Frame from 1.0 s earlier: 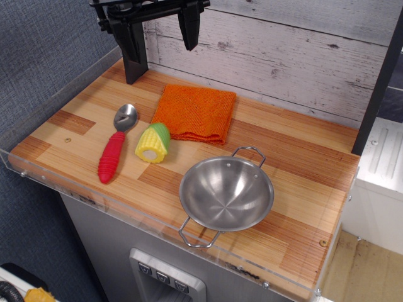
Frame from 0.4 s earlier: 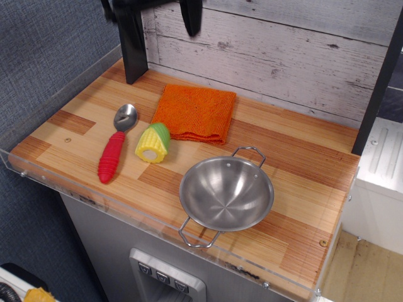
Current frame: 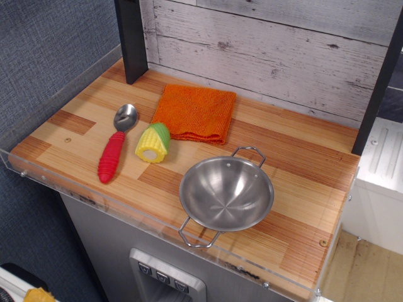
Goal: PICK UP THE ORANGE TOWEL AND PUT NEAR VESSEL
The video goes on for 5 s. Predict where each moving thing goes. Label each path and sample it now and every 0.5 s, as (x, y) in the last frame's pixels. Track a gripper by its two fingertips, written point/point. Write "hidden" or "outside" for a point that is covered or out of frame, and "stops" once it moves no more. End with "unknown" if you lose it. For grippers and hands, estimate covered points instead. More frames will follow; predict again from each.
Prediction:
orange towel: (195, 113) (195, 113) (195, 113) (195, 113) (196, 114) (199, 111) (201, 111) (246, 130) (288, 160) (303, 172) (299, 176)
black robot gripper: outside (125, 45)/(172, 33) (133, 86)/(179, 82) (141, 108)/(181, 97) (152, 121)/(188, 109) (156, 117)/(191, 106) (159, 115)/(195, 105) (201, 128)/(239, 124) (236, 151)/(278, 150) (245, 158)/(290, 159) (232, 157)/(280, 156)

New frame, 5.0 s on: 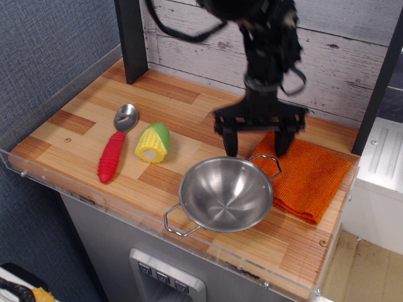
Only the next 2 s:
black robot gripper: (232, 157)/(280, 156) (229, 118)/(280, 111) (227, 71)/(283, 59) (211, 50)/(267, 33) (207, 46)/(263, 28)

